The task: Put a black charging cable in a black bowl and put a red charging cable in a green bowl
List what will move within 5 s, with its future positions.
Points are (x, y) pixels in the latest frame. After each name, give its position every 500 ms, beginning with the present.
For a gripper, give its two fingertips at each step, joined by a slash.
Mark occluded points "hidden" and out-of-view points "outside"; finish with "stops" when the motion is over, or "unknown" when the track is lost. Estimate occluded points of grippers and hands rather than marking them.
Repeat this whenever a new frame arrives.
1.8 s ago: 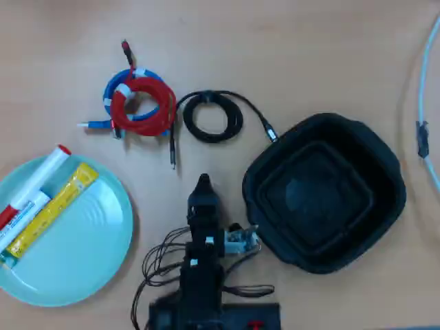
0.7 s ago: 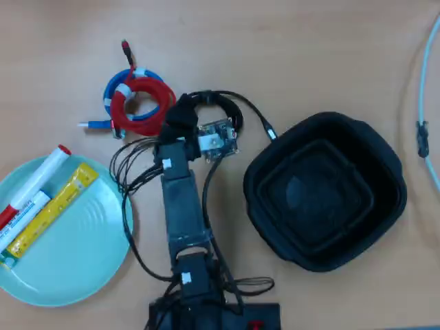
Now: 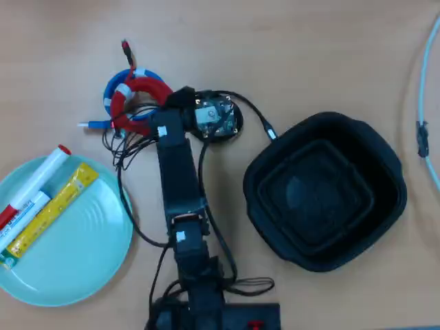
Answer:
black charging cable: (214, 118) (214, 118) (211, 122) (208, 126) (203, 128) (193, 123) (224, 130) (282, 148) (312, 172) (317, 190) (318, 194)
gripper: (190, 95)/(175, 135) (202, 112)/(180, 144) (203, 122)/(183, 152) (203, 131)/(184, 156) (185, 156)/(185, 156) (173, 137)/(173, 137) (197, 147)/(197, 148) (263, 158)/(263, 158) (303, 179)/(302, 179) (320, 169)/(300, 183) (228, 113)/(229, 138)

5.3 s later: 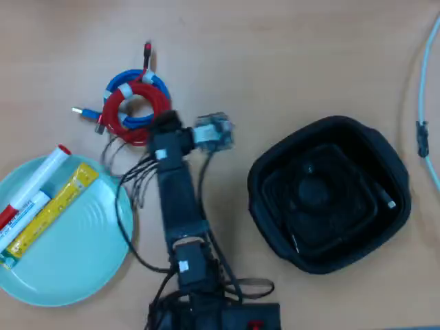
red charging cable: (137, 111) (137, 111) (137, 111) (136, 110) (136, 110) (139, 110) (140, 116) (116, 130) (57, 157) (41, 202) (68, 201)
blue USB cable: (133, 103) (133, 103) (133, 103) (133, 103) (133, 103) (132, 110) (133, 117) (134, 121) stops
gripper: (164, 115)/(174, 139) (122, 131)/(132, 154) (108, 111)/(114, 134) (132, 116)/(128, 139) (137, 120)/(130, 141) (133, 136)/(132, 139) (134, 144)/(133, 146) (110, 145)/(110, 147) (63, 184)/(64, 186) (50, 224)/(53, 226) (40, 211)/(57, 228)

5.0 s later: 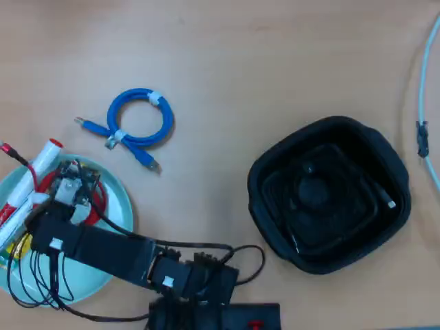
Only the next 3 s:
gripper: (40, 211)/(57, 228) (66, 170)/(79, 191) (174, 123)/(180, 144) (202, 163)/(207, 185) (206, 184)/(207, 203) (209, 194)/(210, 212) (210, 194)/(210, 212)

